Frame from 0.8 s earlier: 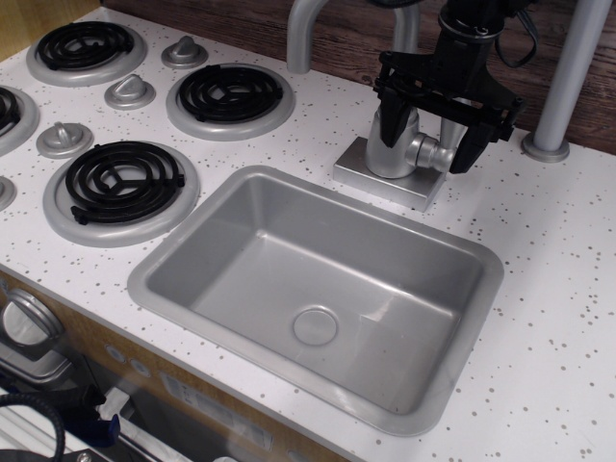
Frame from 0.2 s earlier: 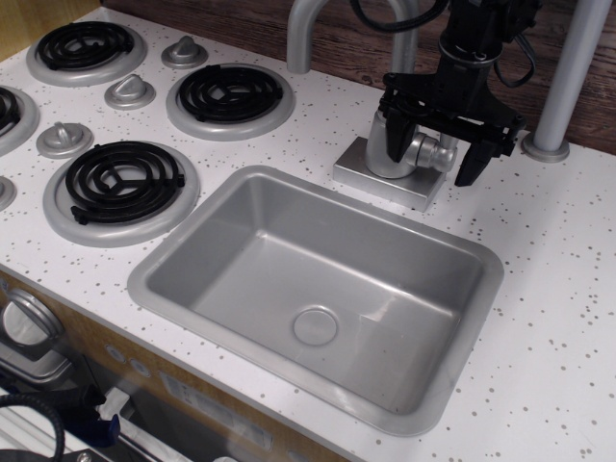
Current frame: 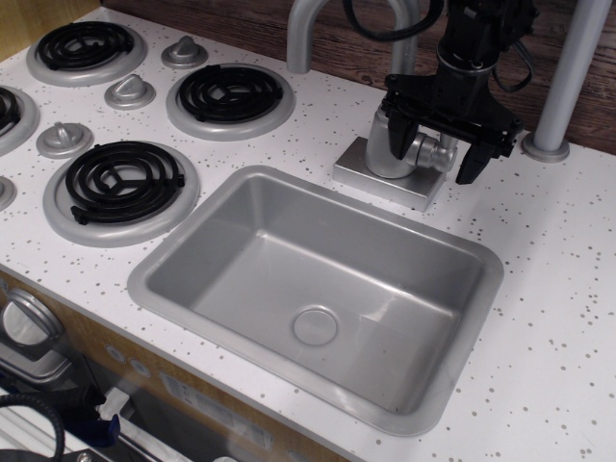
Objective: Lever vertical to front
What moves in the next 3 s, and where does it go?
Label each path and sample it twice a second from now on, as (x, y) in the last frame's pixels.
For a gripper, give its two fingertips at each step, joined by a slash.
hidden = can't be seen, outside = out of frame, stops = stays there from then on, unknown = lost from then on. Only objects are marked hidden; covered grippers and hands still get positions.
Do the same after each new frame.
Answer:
silver faucet lever: (449, 133) (449, 133) (449, 133) (448, 134) (439, 150) (431, 166) (427, 177)
black robot gripper: (398, 159)/(462, 183) (409, 136)/(468, 164) (414, 124)/(471, 153) (426, 124)/(465, 141) (412, 171)/(444, 181) (402, 205)/(432, 213) (394, 224)/(431, 233)

